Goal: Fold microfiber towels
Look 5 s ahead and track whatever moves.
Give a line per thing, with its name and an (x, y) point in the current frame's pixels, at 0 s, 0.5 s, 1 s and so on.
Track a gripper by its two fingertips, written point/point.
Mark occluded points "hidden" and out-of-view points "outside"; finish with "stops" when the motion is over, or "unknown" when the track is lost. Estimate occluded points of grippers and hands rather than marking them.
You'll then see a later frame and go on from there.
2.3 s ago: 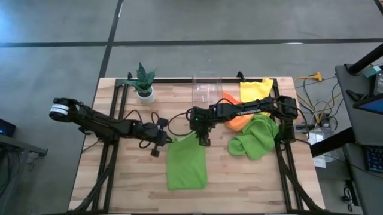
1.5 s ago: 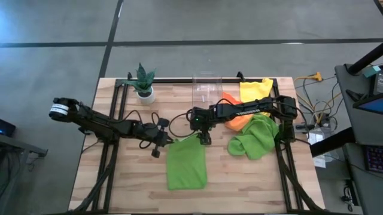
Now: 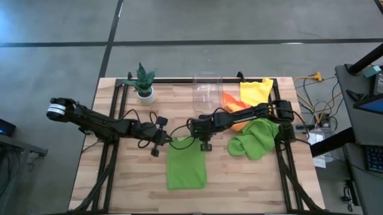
light green microfiber towel: (187, 163) (185, 155) (186, 150) (185, 151) (184, 154) (184, 156) (183, 157) (183, 157) (183, 159) stops
robot's left gripper: (174, 140)/(174, 140) (173, 131)/(173, 131) (175, 128)/(175, 128) (173, 129)/(173, 129) (171, 140)/(171, 140) (168, 145)/(168, 145) (166, 152)/(166, 152) (165, 160)/(165, 160) (165, 163)/(165, 163) stops
robot's right gripper: (200, 137)/(200, 137) (203, 132)/(203, 132) (204, 129)/(204, 129) (206, 134)/(206, 134) (204, 142)/(204, 142) (202, 153)/(202, 153) (200, 159)/(200, 159) (199, 162)/(199, 162) (199, 165)/(199, 165) (200, 167)/(200, 167) (200, 171)/(200, 171)

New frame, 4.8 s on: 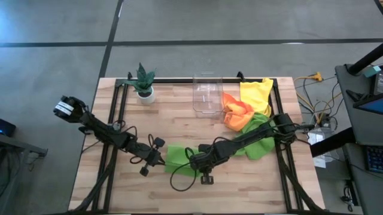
robot's left gripper: (165, 164)/(165, 164) (165, 165)/(164, 166) (164, 165)/(161, 171) (167, 156)/(166, 162) (168, 153)/(168, 159) (170, 148)/(170, 155) (170, 137)/(172, 142) (170, 140)/(171, 145) (166, 148)/(167, 154) (164, 154)/(165, 160) (167, 156)/(167, 162)
robot's right gripper: (201, 170)/(201, 170) (201, 175)/(201, 172) (205, 174)/(205, 169) (197, 172)/(197, 169) (198, 173)/(198, 169) (192, 176)/(193, 173) (195, 179)/(195, 177) (201, 173)/(202, 171) (202, 164)/(202, 162) (208, 157)/(209, 155) (212, 148)/(212, 146)

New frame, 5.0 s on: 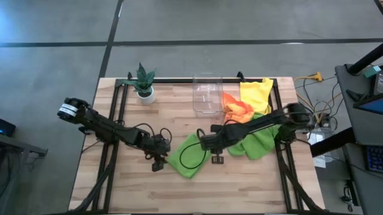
robot's left gripper: (167, 156)/(167, 162) (170, 155)/(165, 161) (171, 155)/(165, 156) (175, 162)/(170, 160) (179, 156)/(175, 153) (175, 155)/(170, 153) (173, 154)/(171, 153) (172, 155)/(172, 155) (176, 161)/(176, 161) stops
robot's right gripper: (212, 148)/(212, 146) (209, 155)/(210, 152) (212, 163)/(213, 161) (211, 163)/(212, 161) (211, 166)/(212, 164) (211, 166)/(212, 163) (211, 166)/(212, 164) (208, 163)/(209, 161) (200, 178)/(201, 175) (199, 187)/(202, 178) (198, 180)/(204, 169)

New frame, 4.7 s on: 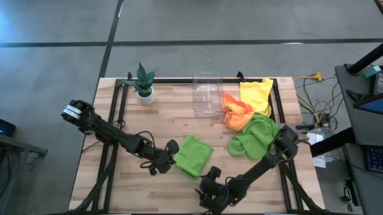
light green microfiber towel: (193, 156) (193, 157) (193, 157) (192, 157) (192, 156) (193, 157) (193, 157) (195, 159) (197, 162) (202, 160) (207, 156)
robot's left gripper: (175, 163)/(175, 163) (175, 163)/(175, 163) (175, 162)/(175, 162) (175, 162)/(175, 162) (175, 162)/(175, 162) (175, 162)/(175, 162) (175, 162)/(175, 162) (176, 163)/(176, 163) (176, 165)/(176, 165) (186, 156)/(186, 156) (190, 150)/(190, 150)
robot's right gripper: (195, 188)/(199, 176) (195, 183)/(200, 171) (189, 180)/(194, 168) (189, 178)/(193, 167) (190, 179)/(193, 171) (193, 180)/(195, 174) (195, 178)/(195, 176) (195, 178)/(195, 177) (198, 181)/(198, 181) (205, 176)/(205, 176) (211, 171)/(211, 171)

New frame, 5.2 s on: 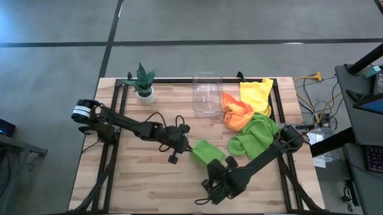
light green microfiber towel: (208, 155) (213, 152) (216, 153) (220, 153) stops
robot's left gripper: (192, 149)/(192, 149) (199, 144)/(199, 144) (202, 144)/(202, 144) (208, 142)/(208, 142) (208, 141)/(208, 141) (207, 131)/(207, 137) (211, 145)/(208, 152) (214, 147)/(212, 154) stops
robot's right gripper: (213, 170)/(213, 170) (219, 165)/(219, 165) (227, 160)/(228, 160) (231, 158)/(231, 158) (232, 157)/(232, 157) (233, 157)/(233, 157) (231, 156)/(234, 155) (231, 151)/(233, 150) (222, 155)/(224, 153) (219, 160)/(222, 154) (221, 159)/(225, 153)

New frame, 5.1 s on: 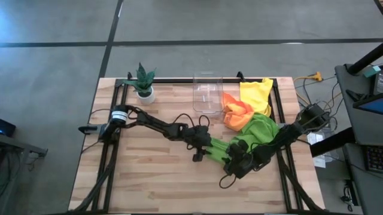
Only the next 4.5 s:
light green microfiber towel: (221, 152) (219, 150) (217, 149) (217, 150) (213, 155) (210, 160) stops
robot's left gripper: (212, 146)/(211, 152) (204, 139)/(203, 145) (202, 147)/(201, 153) (201, 154)/(200, 160) (190, 154)/(189, 160) (185, 154)/(185, 160) (195, 156)/(195, 161) (209, 157)/(209, 163) (214, 156)/(214, 162) (210, 147)/(210, 152)
robot's right gripper: (222, 158)/(226, 152) (224, 157)/(228, 152) (220, 145)/(225, 141) (223, 141)/(228, 137) (219, 153)/(223, 150) (220, 152)/(223, 149) (221, 155)/(225, 153) (221, 157)/(224, 155) stops

